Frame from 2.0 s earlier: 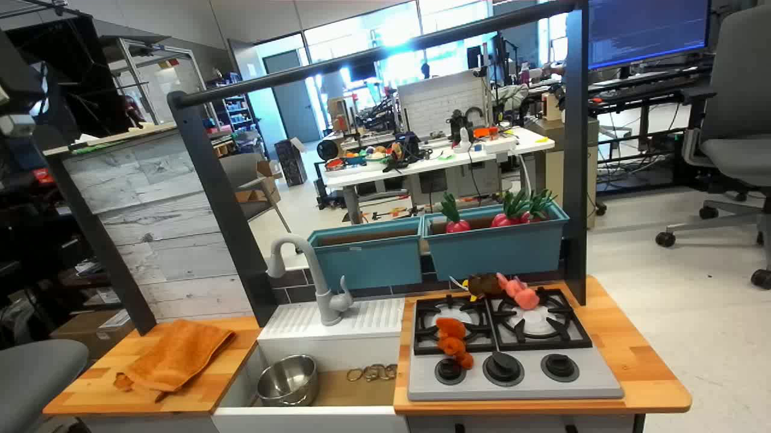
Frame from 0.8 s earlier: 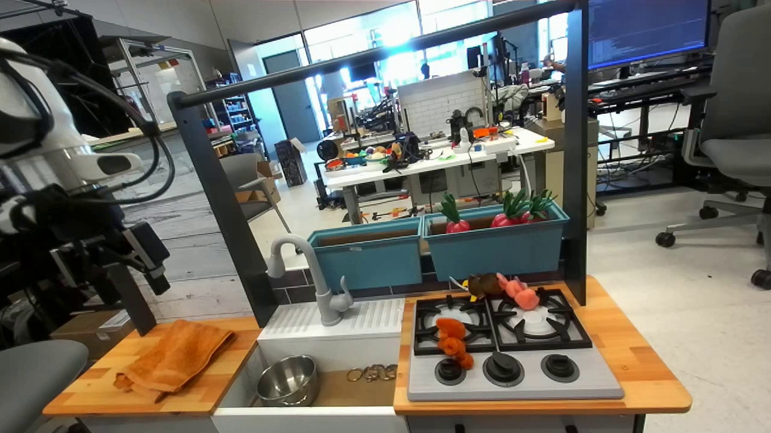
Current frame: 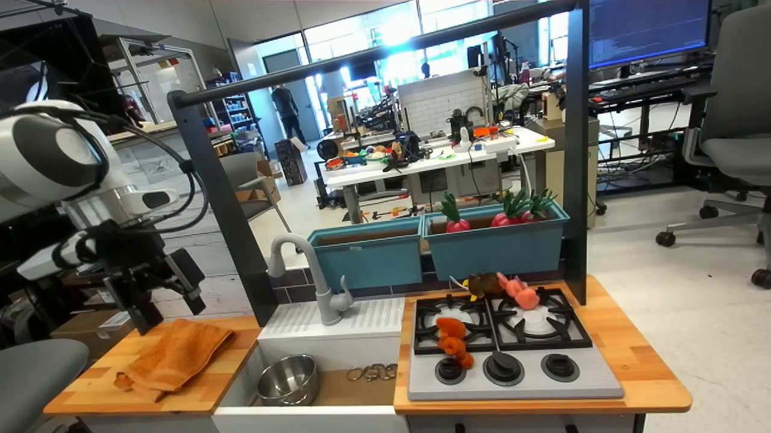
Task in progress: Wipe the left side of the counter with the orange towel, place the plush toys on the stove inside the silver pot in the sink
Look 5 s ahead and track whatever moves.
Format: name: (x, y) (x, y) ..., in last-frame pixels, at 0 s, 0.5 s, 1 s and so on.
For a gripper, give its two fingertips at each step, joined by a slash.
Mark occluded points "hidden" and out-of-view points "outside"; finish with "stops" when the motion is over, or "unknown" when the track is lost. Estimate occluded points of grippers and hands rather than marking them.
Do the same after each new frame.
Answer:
orange towel: (173, 358) (173, 358) (168, 351) (166, 348) (166, 348) (166, 348) (164, 348) (177, 346) (163, 351) (112, 374) (174, 364)
gripper: (201, 312)/(162, 324) (213, 376)/(180, 381) (194, 361)/(161, 362) (171, 323)/(135, 324) (186, 332)/(153, 332) (187, 333)/(155, 333) (187, 356)/(156, 356) (203, 363)/(175, 361) (195, 366)/(166, 366) (140, 390)/(107, 394) (198, 382)/(172, 383)

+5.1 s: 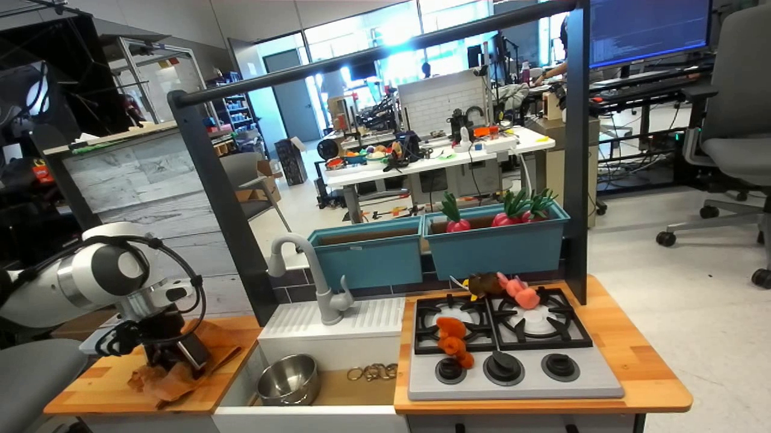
orange towel: (183, 362) (165, 382) (151, 391) (174, 388) (139, 376) (174, 353) (184, 345) (118, 366) (160, 349) (188, 343) (125, 365)
gripper: (204, 382)/(180, 382) (184, 398)/(155, 403) (174, 409)/(144, 416) (195, 405)/(168, 410) (160, 388)/(128, 398) (205, 358)/(176, 363) (229, 351)/(201, 355) (144, 379)/(109, 384) (200, 361)/(171, 361) (222, 353)/(193, 355) (150, 378)/(115, 385)

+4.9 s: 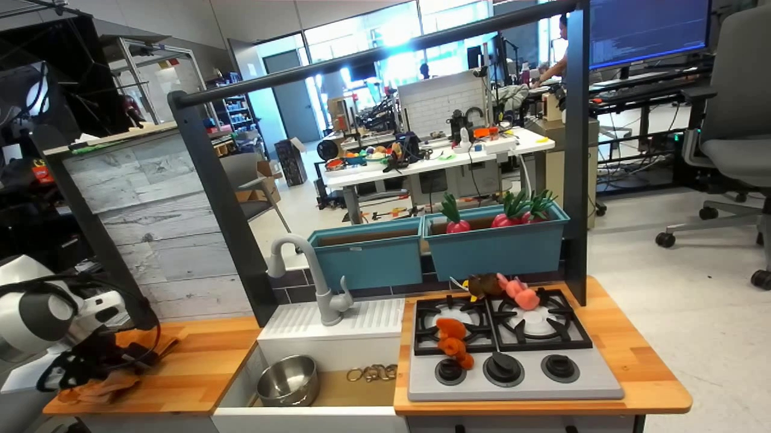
orange towel: (117, 367) (176, 351) (167, 356) (165, 362) (192, 359) (204, 358) (157, 365) (221, 343) (222, 345) (225, 346) (216, 349)
gripper: (152, 376)/(118, 383) (197, 368)/(167, 370) (217, 366)/(187, 367) (129, 403)/(92, 406) (199, 384)/(171, 385) (227, 377)/(201, 379) (174, 383)/(146, 386) (244, 361)/(223, 358) (245, 360)/(220, 364) (246, 362)/(222, 364) (245, 368)/(222, 367)

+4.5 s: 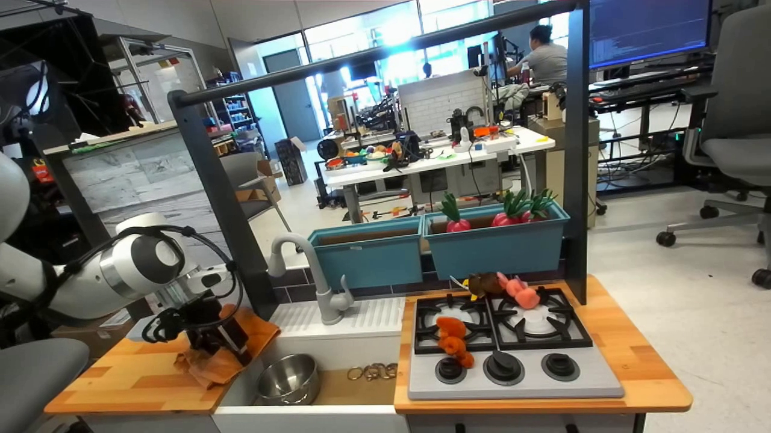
orange towel: (225, 346) (215, 349) (205, 352) (196, 354) (193, 353) stops
gripper: (247, 362)/(224, 364) (243, 368)/(220, 368) (239, 366)/(213, 373) (197, 351)/(169, 352) (129, 316)/(87, 316) (109, 304)/(63, 307) (149, 318)/(109, 325) (170, 300)/(133, 304) (182, 300)/(143, 302) (324, 272)/(291, 257) (407, 284)/(378, 259)

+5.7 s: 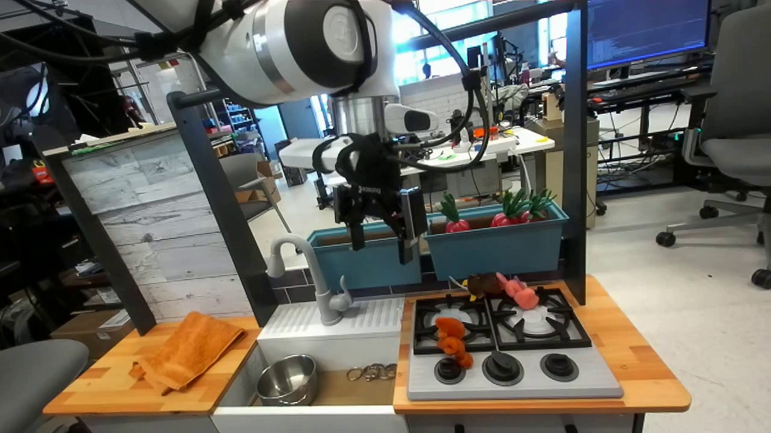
orange plush toy: (453, 342) (453, 342) (453, 342) (453, 342) (453, 342) (450, 340) (445, 336) (434, 332) (381, 333) (311, 337) (301, 356)
gripper: (407, 262)/(363, 251) (410, 248)/(362, 245) (449, 257)/(397, 263) (455, 281)/(403, 281) (471, 347)/(419, 344) (466, 364)/(439, 363) (458, 357)/(453, 357) (450, 357)/(445, 358) (393, 351)/(388, 353) (310, 356)/(306, 358) (279, 356)/(275, 358)

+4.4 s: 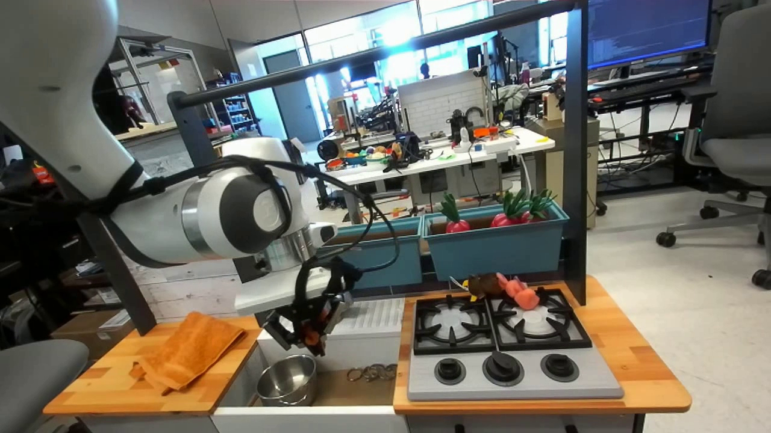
orange plush toy: (313, 333) (303, 352) (293, 372) (286, 380) stops
gripper: (323, 353)/(319, 355) (279, 357)/(275, 358) (300, 364)/(280, 372) (339, 347)/(292, 366) (355, 335)/(299, 358) (370, 286)/(317, 310) (490, 222)/(430, 239) (497, 232)/(439, 247) (501, 260)/(448, 270) (499, 261)/(451, 268) (496, 267)/(450, 274)

